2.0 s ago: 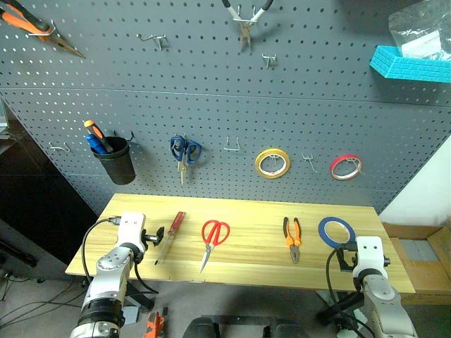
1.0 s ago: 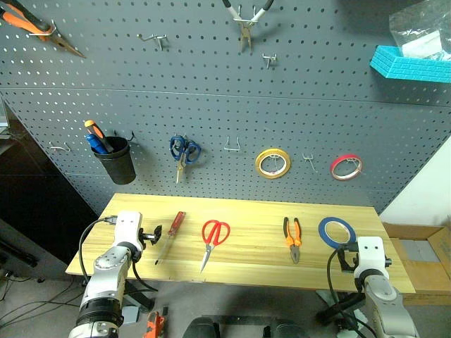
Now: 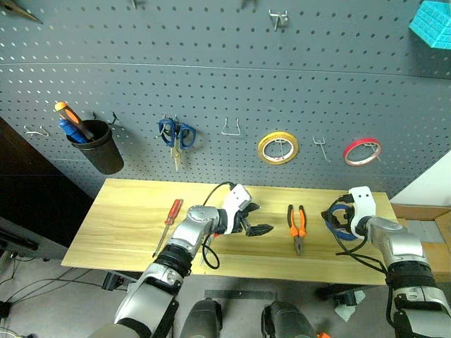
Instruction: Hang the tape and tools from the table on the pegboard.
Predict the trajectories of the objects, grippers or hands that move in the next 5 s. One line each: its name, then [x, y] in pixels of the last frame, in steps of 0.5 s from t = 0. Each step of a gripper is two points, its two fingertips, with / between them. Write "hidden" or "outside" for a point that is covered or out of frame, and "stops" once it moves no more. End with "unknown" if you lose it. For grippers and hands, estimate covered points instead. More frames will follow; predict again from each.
blue tape roll: [344, 222] [346, 220] [348, 220] [353, 217] [350, 206] [323, 177] [314, 165] [308, 168] [307, 166] [311, 163] [316, 159]
orange and black pliers: [297, 230] [300, 227] [300, 227] [298, 229] [293, 232] [285, 234] [286, 235] [288, 236] [291, 235] [296, 232] [296, 229]
red-handled scissors: [213, 230] [213, 227] [213, 227] [212, 230] [209, 237] [204, 242] [205, 243] [206, 244] [210, 240] [214, 235] [214, 231]
left gripper: [259, 206]/[273, 227] [280, 203]/[293, 226] [280, 199]/[293, 221] [272, 193]/[285, 214] [257, 183]/[271, 201] [252, 165]/[269, 180] [249, 171]/[267, 188] [245, 180]/[262, 197] [230, 204]/[248, 222] [220, 211]/[238, 232] [222, 215]/[241, 237]
right gripper: [322, 213]/[354, 211] [323, 214]/[353, 211] [328, 223]/[347, 218] [336, 224]/[345, 221] [329, 222]/[337, 215] [307, 197]/[313, 189] [304, 189]/[312, 179] [303, 211]/[323, 192] [295, 225]/[317, 211] [285, 215]/[312, 213] [285, 219]/[309, 218]

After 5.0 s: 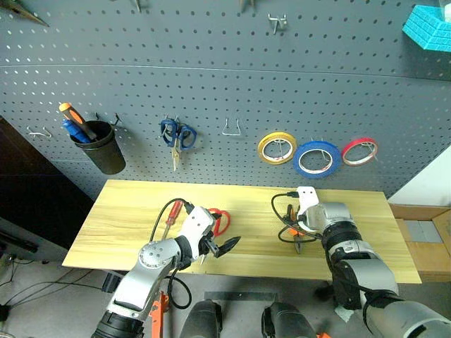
blue tape roll: [316, 159] [321, 158] [319, 163] [317, 165] [320, 166] [321, 166] [318, 167] [317, 169] [319, 170] [314, 169] [312, 161]
orange and black pliers: [296, 229] [300, 230] [283, 230] [246, 122] [246, 126] [248, 116] [247, 118] [246, 123] [245, 134] [239, 135] [232, 127]
left gripper: [222, 215]/[241, 237] [223, 209]/[243, 230] [199, 194]/[223, 208] [178, 151]/[207, 161] [177, 140]/[207, 150] [177, 134]/[208, 144] [176, 138]/[206, 148] [176, 141]/[206, 151] [177, 144]/[206, 154] [183, 186]/[218, 188] [190, 223]/[223, 227]
right gripper: [285, 219]/[309, 218] [292, 218]/[304, 218] [265, 233]/[280, 213] [230, 118]/[254, 101] [231, 121]/[253, 106] [234, 110]/[256, 98] [233, 110]/[255, 99] [233, 118]/[257, 109] [233, 138]/[260, 132] [242, 189]/[267, 163] [248, 251]/[255, 216]

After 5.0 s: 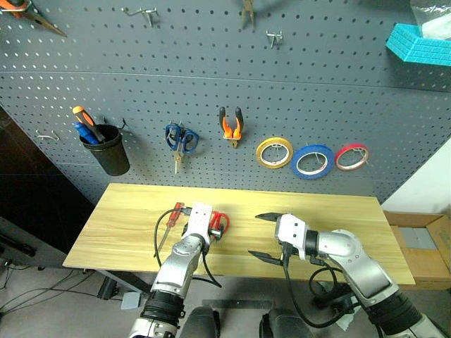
blue tape roll: [312, 161] [318, 156] [316, 154] [315, 156] [313, 165] [313, 169] [312, 169] [311, 170] [309, 170] [308, 170] [313, 162]
orange and black pliers: [232, 127] [234, 120] [232, 117] [232, 119] [235, 131] [235, 136] [235, 137] [234, 137] [234, 137] [233, 137] [233, 127]
red-handled scissors: [213, 234] [214, 228] [212, 225] [204, 214] [184, 181] [171, 161] [174, 161] [178, 162] [181, 158] [183, 157] [177, 148]
left gripper: [190, 223]/[223, 227] [187, 233]/[213, 237] [195, 232]/[209, 235] [194, 226]/[202, 227] [179, 198]/[186, 199] [169, 177]/[176, 178] [172, 177]/[178, 177] [175, 176]/[181, 177] [166, 184]/[183, 185] [148, 204]/[185, 205] [145, 209]/[179, 211]
right gripper: [248, 251]/[255, 216] [248, 252]/[255, 218] [247, 249]/[256, 216] [249, 232]/[263, 201] [254, 189]/[278, 164] [249, 177]/[276, 151] [249, 174]/[276, 149] [249, 171]/[276, 147] [243, 181]/[271, 156] [235, 200]/[262, 172] [216, 222]/[232, 190]

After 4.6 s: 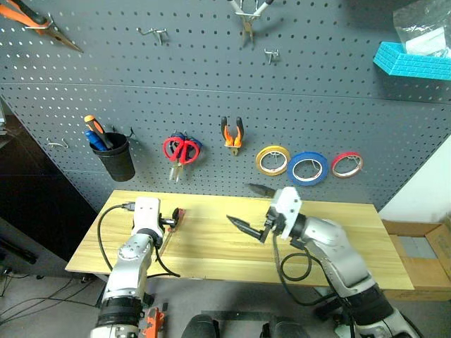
blue tape roll: [307, 168] [315, 160] [321, 154] [319, 155] [318, 158] [322, 169] [323, 171] [320, 170] [318, 170] stops
orange and black pliers: [233, 136] [233, 125] [233, 116] [233, 117] [236, 120] [245, 132] stops
red-handled scissors: [180, 156] [177, 146] [176, 139] [174, 139] [177, 141] [192, 149] stops
red-handled screwdriver: [171, 232] [169, 225] [167, 220] [167, 216] [156, 210] [113, 158] [94, 90] [97, 82] [98, 81] [98, 82] [97, 88]
left gripper: [142, 208]/[178, 208] [146, 209]/[180, 211] [152, 210]/[179, 213] [160, 205]/[176, 207] [155, 198]/[163, 199] [108, 148]/[117, 147] [89, 83]/[98, 81] [94, 76]/[102, 74] [94, 75]/[102, 74] [94, 76]/[102, 75] [94, 83]/[102, 82]
right gripper: [226, 215]/[247, 184] [214, 224]/[229, 191] [205, 232]/[214, 199] [212, 220]/[225, 187] [215, 203]/[234, 172] [208, 169]/[231, 142] [204, 148]/[231, 126] [207, 149]/[233, 127] [209, 153]/[234, 131] [211, 155]/[236, 134] [214, 156]/[239, 135]

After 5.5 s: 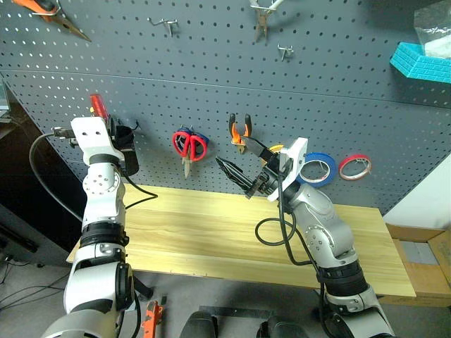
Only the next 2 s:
red-handled screwdriver: [106, 120] [118, 136] [122, 135] [129, 133] [130, 135]
left gripper: [99, 116]/[111, 115] [89, 119]/[122, 117] [87, 120]/[127, 118] [98, 132]/[140, 130] [138, 174]/[178, 173]
right gripper: [216, 157]/[240, 136] [216, 158]/[240, 137] [217, 160]/[241, 137] [225, 168]/[249, 145] [259, 187]/[287, 170]

